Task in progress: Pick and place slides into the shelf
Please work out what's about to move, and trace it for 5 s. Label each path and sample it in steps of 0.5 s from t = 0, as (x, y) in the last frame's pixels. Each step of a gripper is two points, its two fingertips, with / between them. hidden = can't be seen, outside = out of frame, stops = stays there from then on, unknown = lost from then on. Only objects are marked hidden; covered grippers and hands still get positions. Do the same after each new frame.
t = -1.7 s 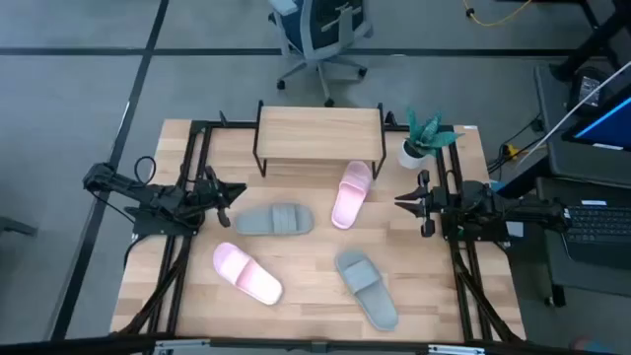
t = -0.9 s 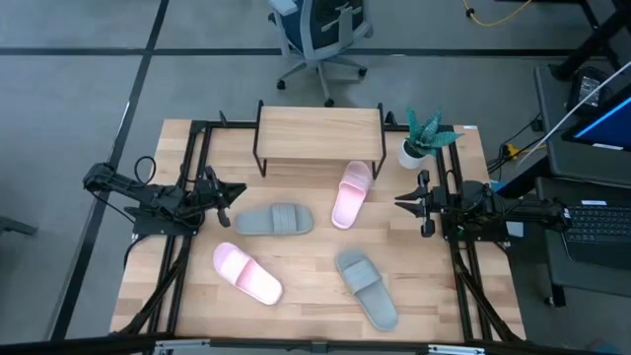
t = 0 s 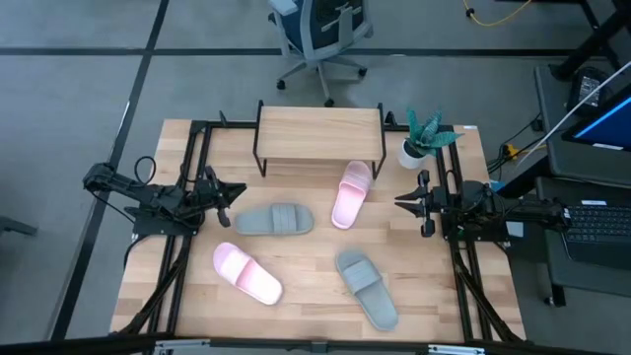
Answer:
robot's left gripper: (246, 185)/(247, 187) (247, 185)/(247, 188) (247, 185)/(247, 187) (247, 185)/(247, 187) (246, 185)/(247, 187) (246, 185)/(247, 188) (247, 188)/(248, 190) (249, 213)/(249, 213) (249, 212)/(249, 212) (251, 204)/(251, 204) (247, 197)/(247, 197)
robot's right gripper: (395, 203)/(395, 199) (395, 203)/(395, 199) (395, 203)/(395, 199) (395, 203)/(395, 199) (395, 203)/(395, 199) (395, 203)/(395, 199) (395, 203)/(395, 199) (395, 203)/(395, 199) (398, 213)/(398, 212) stops

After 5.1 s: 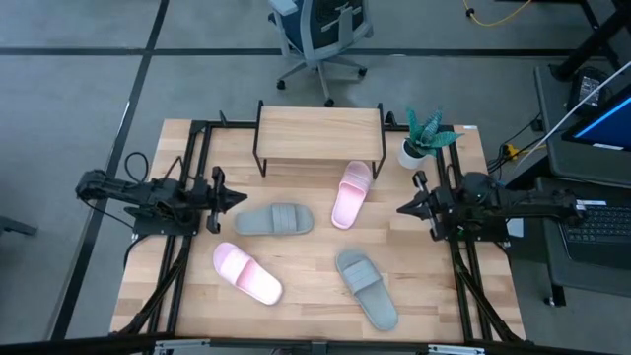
robot's left gripper: (248, 197)/(248, 197) (258, 203)/(258, 203) (270, 203)/(270, 203) (275, 211)/(275, 211) (275, 211)/(275, 211) (275, 205)/(275, 205) stops
robot's right gripper: (397, 211)/(397, 211) (380, 212)/(380, 212) (368, 212)/(368, 212) (354, 208)/(354, 207) (350, 206)/(351, 205) (349, 211)/(351, 201) (351, 210)/(353, 195) (351, 203)/(354, 191) (353, 192)/(356, 182) stops

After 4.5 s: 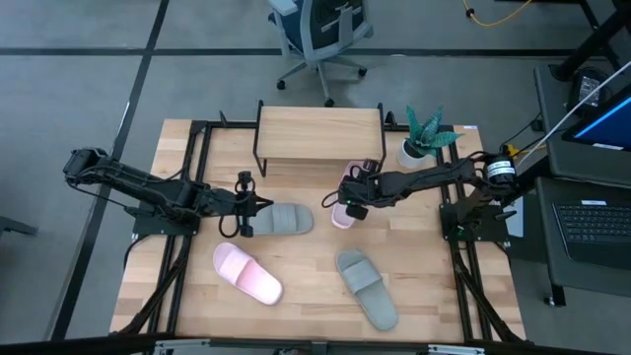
pink slide sandal: (351, 194) (351, 194) (351, 194) (351, 195) (351, 200) (350, 204) (347, 203) (338, 192) (342, 160) (352, 134) (357, 130)
robot's right gripper: (354, 189)/(357, 180) (354, 190)/(357, 180) (354, 188)/(358, 179) (355, 186)/(357, 182) (356, 185)/(356, 185) (354, 192)/(354, 192) (349, 191)/(349, 190) (343, 175)/(344, 175) (349, 144)/(349, 144) (358, 121)/(358, 121) (363, 110)/(363, 109)

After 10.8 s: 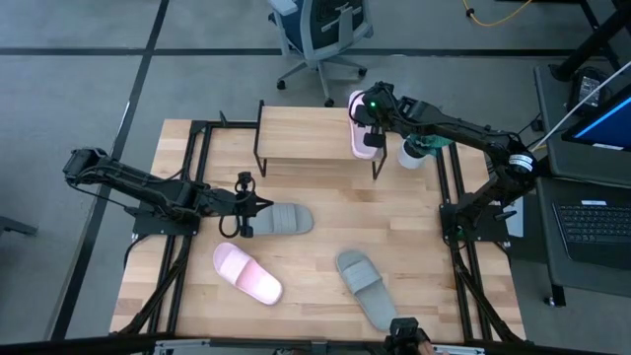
robot's right gripper: (367, 112)/(367, 111) (367, 112)/(367, 112) (366, 117)/(367, 109) (360, 119)/(363, 107) (355, 146)/(358, 136) (345, 186)/(347, 180) (341, 202)/(342, 195) (342, 201)/(344, 195) (340, 210)/(341, 204) (337, 211)/(338, 205) (335, 223)/(335, 216)

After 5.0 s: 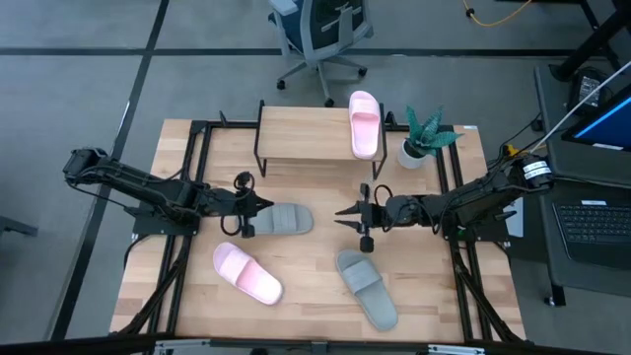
robot's left gripper: (275, 205)/(275, 205) (272, 244)/(272, 244) (272, 247)/(272, 247) (270, 248)/(270, 248) (261, 279)/(261, 279) (256, 283)/(256, 283) (244, 279)/(244, 279) (245, 277)/(245, 277) (245, 273)/(248, 278) (244, 272)/(252, 282) (238, 271)/(247, 280)
robot's right gripper: (335, 223)/(335, 216) (337, 236)/(335, 229) (336, 229)/(335, 222) (336, 230)/(335, 223) (340, 219)/(340, 212) stops

